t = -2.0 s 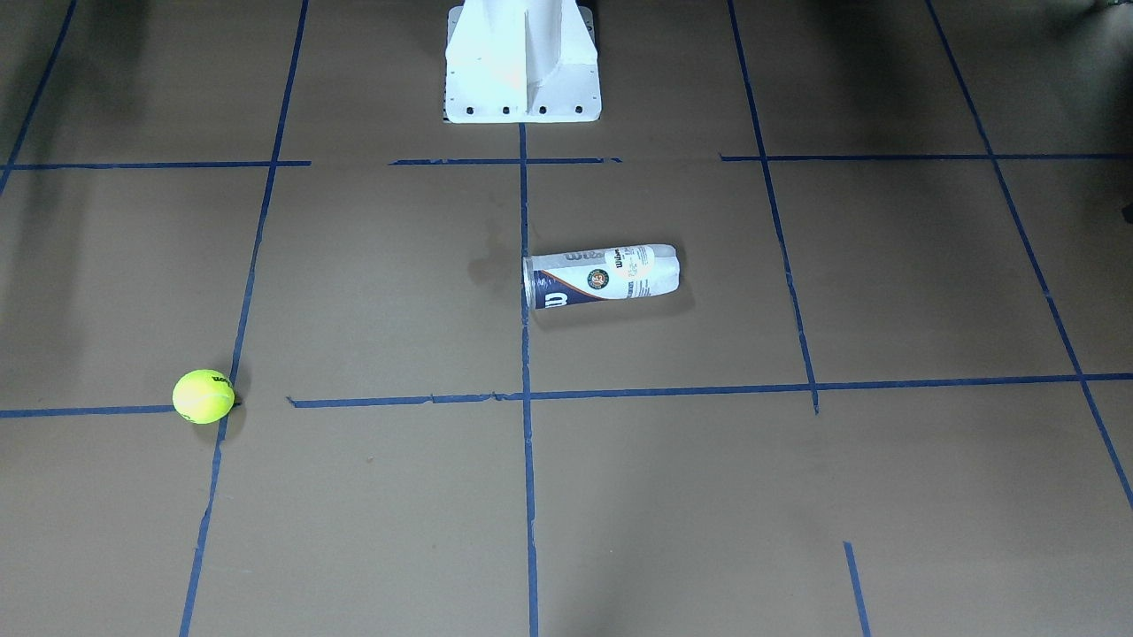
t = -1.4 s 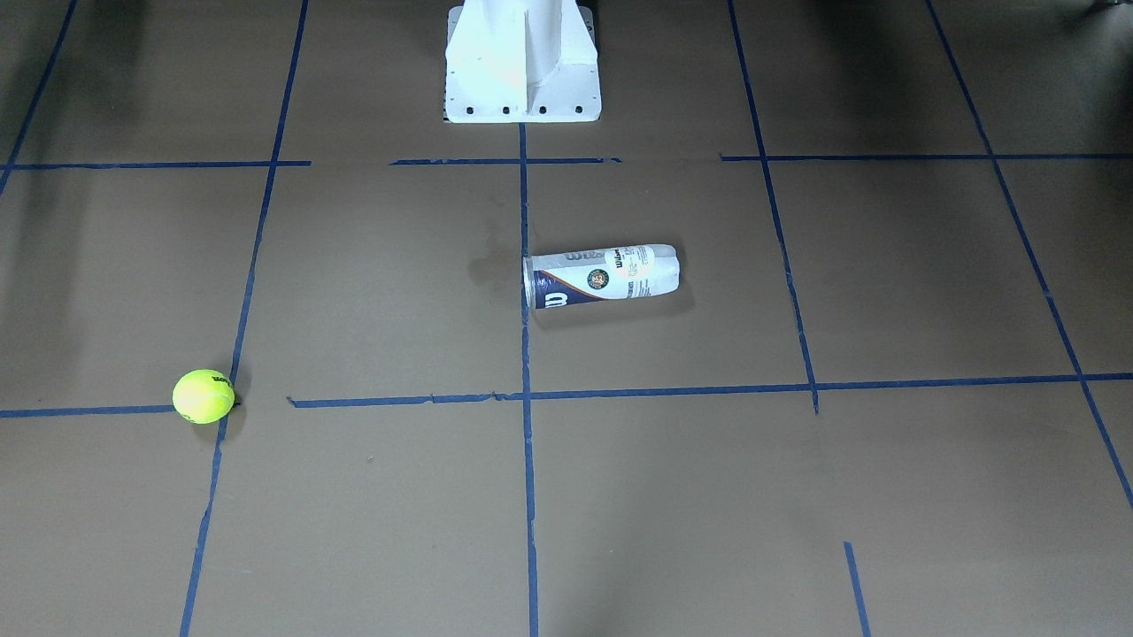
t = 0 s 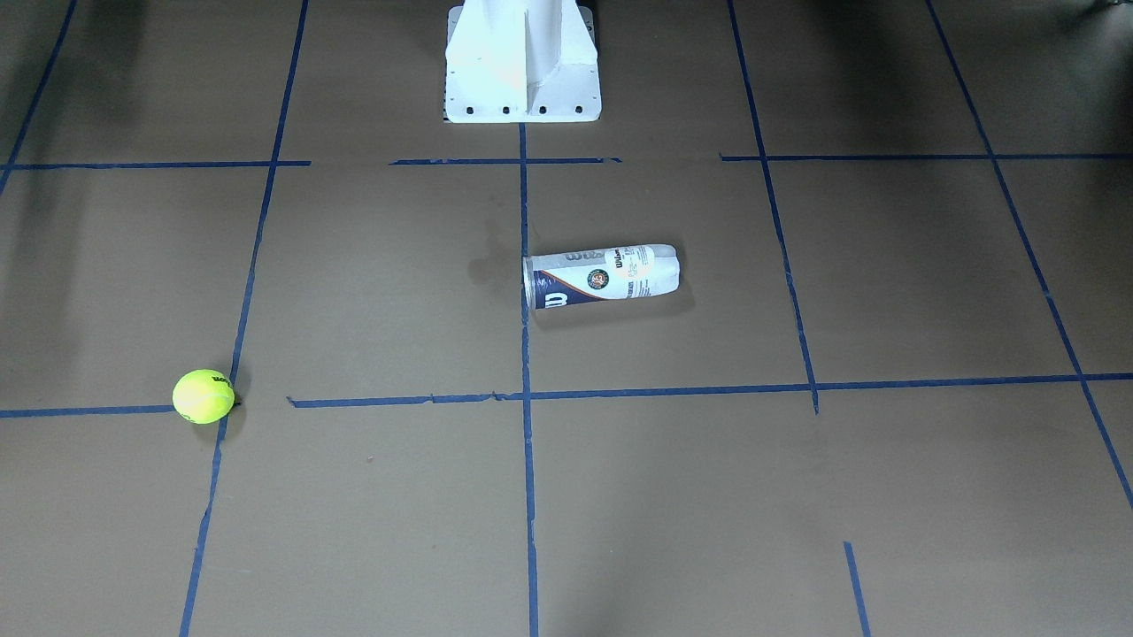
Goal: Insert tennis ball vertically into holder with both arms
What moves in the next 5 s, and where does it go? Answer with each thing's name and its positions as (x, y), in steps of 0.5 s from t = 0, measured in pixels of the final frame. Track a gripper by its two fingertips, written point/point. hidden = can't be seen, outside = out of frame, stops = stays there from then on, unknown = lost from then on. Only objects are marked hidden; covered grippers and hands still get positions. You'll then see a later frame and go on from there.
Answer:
robot's left gripper: outside (1108, 232)/(1048, 204) (963, 268)/(907, 219) (744, 277)/(701, 219) (640, 254)/(608, 197) (600, 252)/(577, 198) (562, 258)/(552, 211) (561, 285)/(555, 237) (556, 295)/(548, 248) (547, 295)/(536, 250) (542, 294)/(533, 249)

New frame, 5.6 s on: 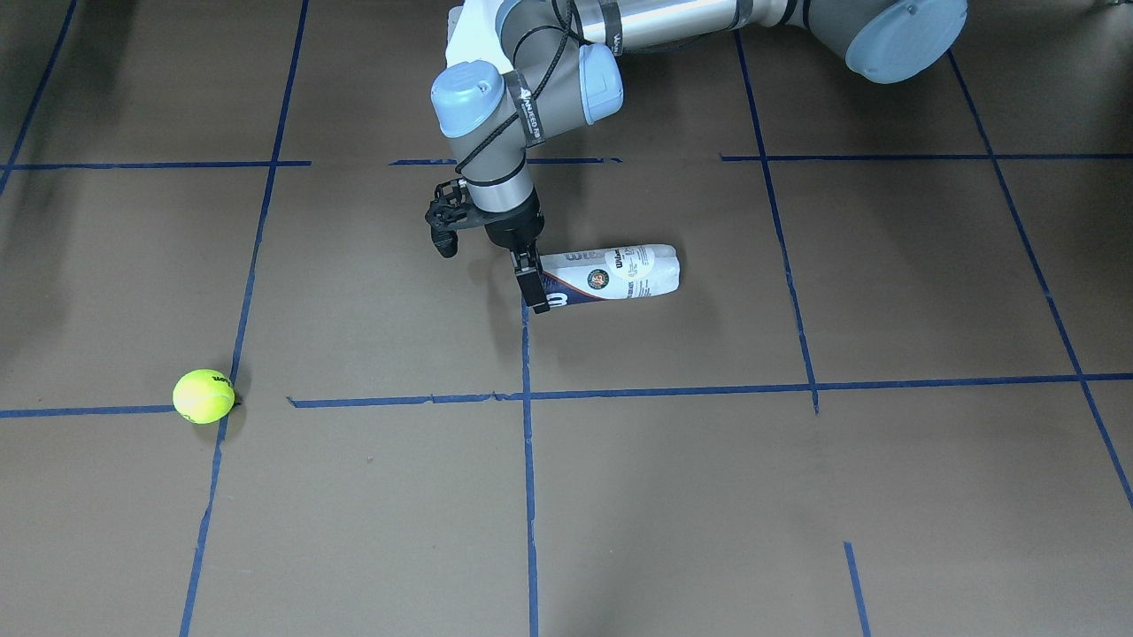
white and blue tennis ball can: (602, 276) (602, 276) (602, 276) (602, 276) (584, 262) (565, 247) (544, 236) (521, 229) stops
robot's left gripper: (543, 313)/(535, 270) (546, 317)/(537, 275) (545, 319)/(538, 276) (543, 316)/(537, 274) (540, 310)/(536, 279) (509, 278)/(505, 250) (475, 253)/(462, 223) (486, 243)/(465, 207) (501, 248)/(480, 209) (501, 243)/(482, 203) (501, 238)/(483, 197)
robot's right gripper: outside outside outside outside outside outside outside (8, 300)/outside (98, 340)/(22, 344) (157, 356)/(82, 357) (182, 369)/(107, 369)

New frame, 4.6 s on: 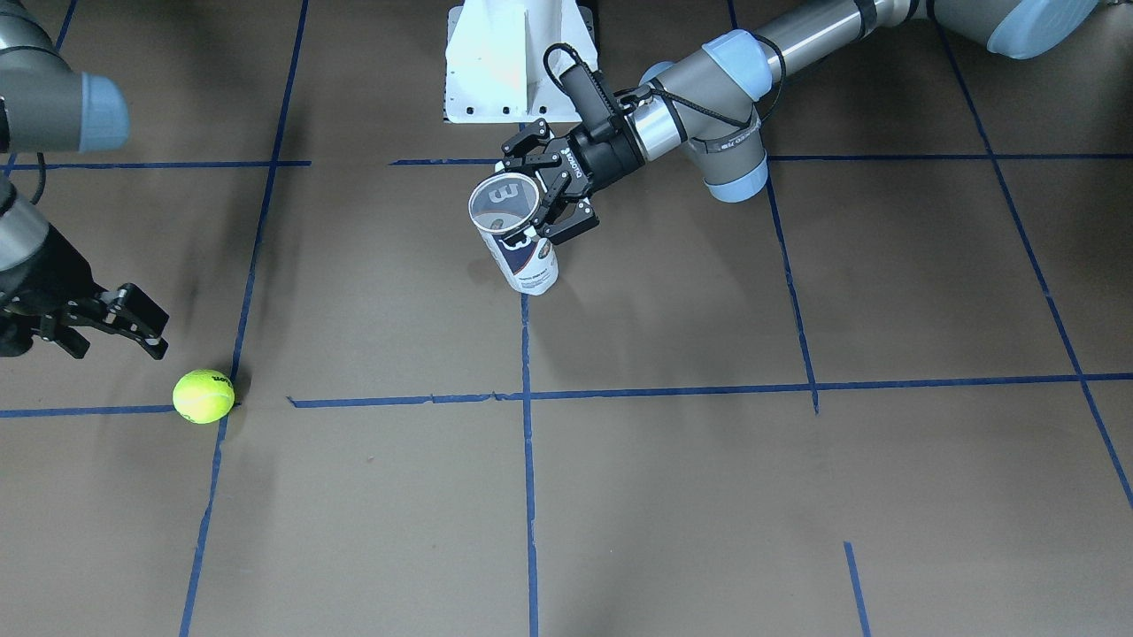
yellow tennis ball: (204, 396) (204, 396) (204, 396) (204, 396) (204, 396) (204, 396) (204, 396) (218, 384) (234, 370) (315, 266) (418, 174)
robot's left gripper: (500, 241)/(481, 201) (502, 238)/(484, 198) (501, 235)/(483, 191) (497, 227)/(481, 183) stops
robot's right gripper: (163, 359)/(88, 359) (184, 370)/(109, 370) (188, 372)/(112, 372) (190, 372)/(115, 372) (217, 383)/(142, 385) (232, 394)/(159, 395) (242, 399)/(171, 400) (236, 403)/(184, 404) (264, 380)/(213, 383) (354, 260)/(304, 264) (468, 157)/(419, 164)

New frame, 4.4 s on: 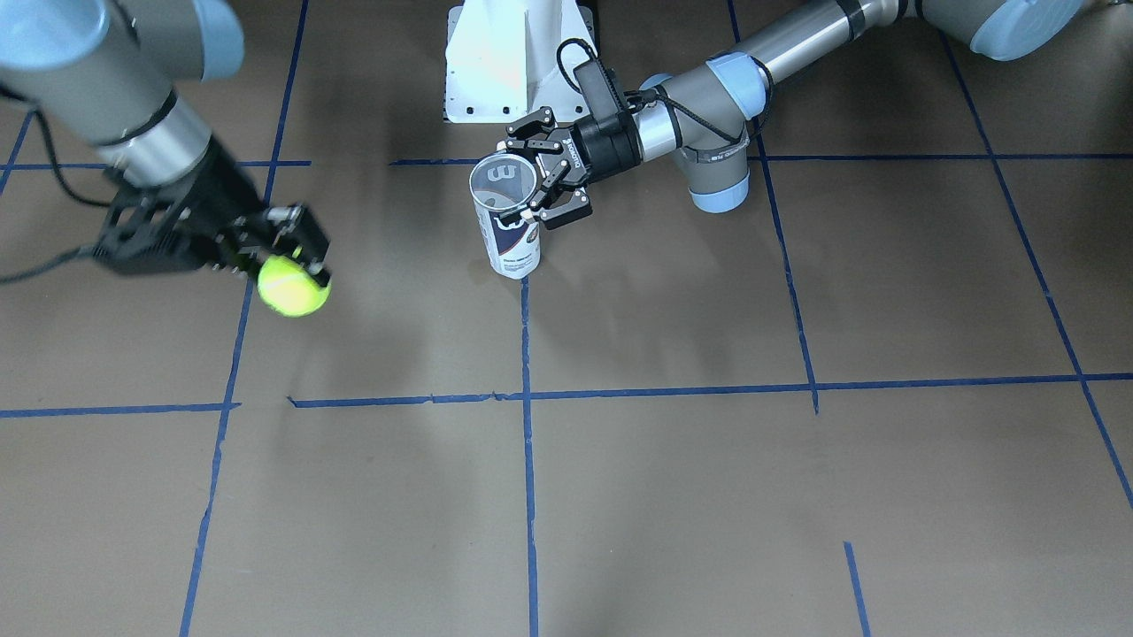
yellow tennis ball: (294, 285) (397, 193) (472, 133) (482, 147) (492, 161) (499, 169) (504, 174) stops
robot's right gripper: (333, 286)/(282, 290) (446, 173)/(397, 179) (519, 125)/(472, 132) (526, 144)/(479, 150) (528, 167)/(480, 172) (535, 170)/(482, 175) (541, 166)/(473, 172) (497, 198)/(427, 199) (330, 268)/(256, 266) (127, 373)/(42, 374) outside

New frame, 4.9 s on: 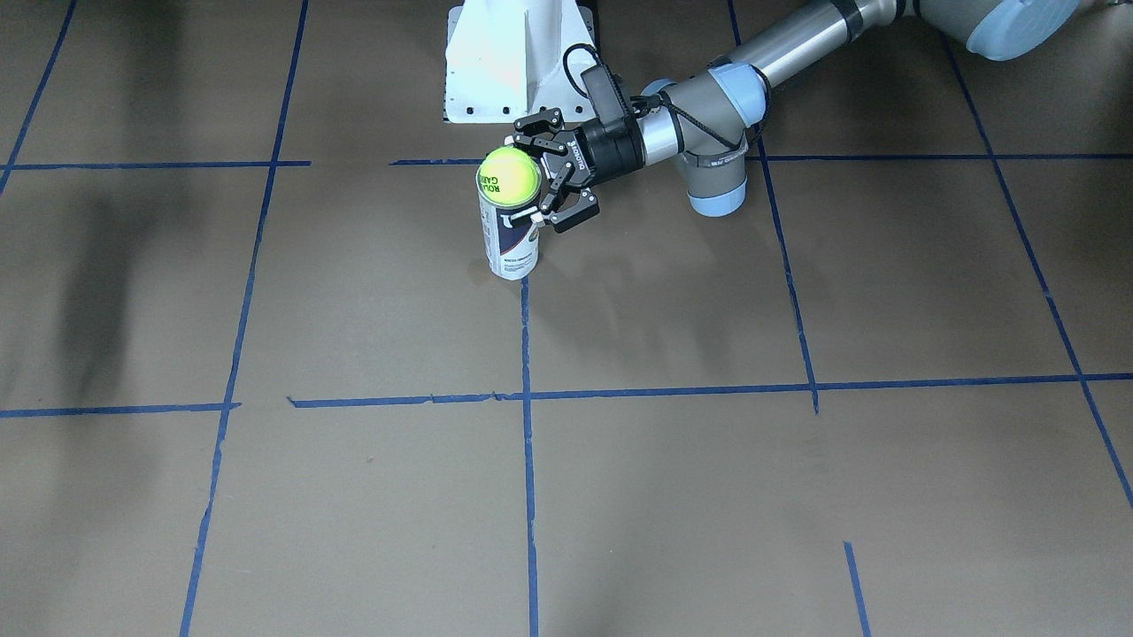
yellow tennis ball: (508, 177) (508, 177) (508, 177) (508, 177) (508, 177) (508, 177) (508, 177) (508, 177) (508, 182) (507, 205) (505, 228)
yellow tennis ball: hidden hidden hidden hidden hidden (39, 428) (187, 323) (336, 218) (457, 138) (472, 145) (488, 153)
robot's right gripper: outside outside outside outside outside (53, 418)/outside (280, 222)/(227, 221) (445, 150)/(393, 150) (499, 144)/(448, 143) (526, 151)/(475, 150) (536, 159)/(486, 157)

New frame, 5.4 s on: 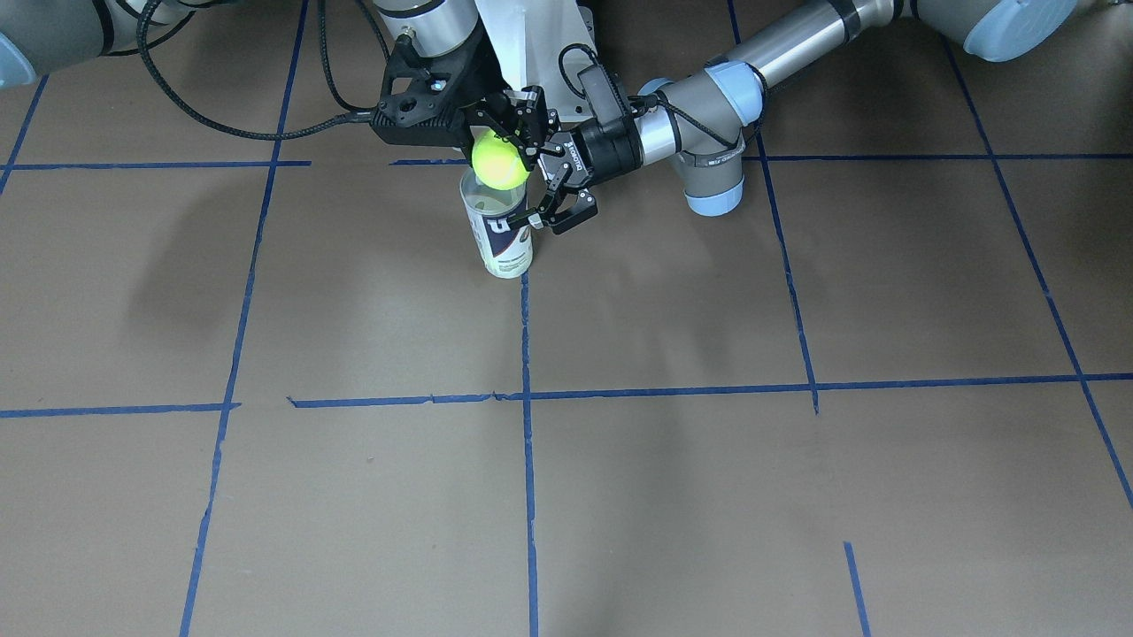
yellow tennis ball: (501, 159) (502, 182) (502, 206) stops
robot's left gripper: (506, 225)/(484, 168) (507, 225)/(485, 168) (508, 225)/(486, 167) (523, 225)/(500, 167) (575, 206)/(550, 149) (657, 236)/(620, 178) (830, 339)/(766, 289) (1058, 383)/(976, 352) outside/(1115, 333) outside outside
robot's right gripper: (536, 168)/(486, 166) (542, 173)/(476, 169) (543, 174)/(472, 170) (487, 196)/(414, 190) (364, 249)/(286, 241) (194, 307)/(104, 303) (10, 376)/outside outside outside outside outside

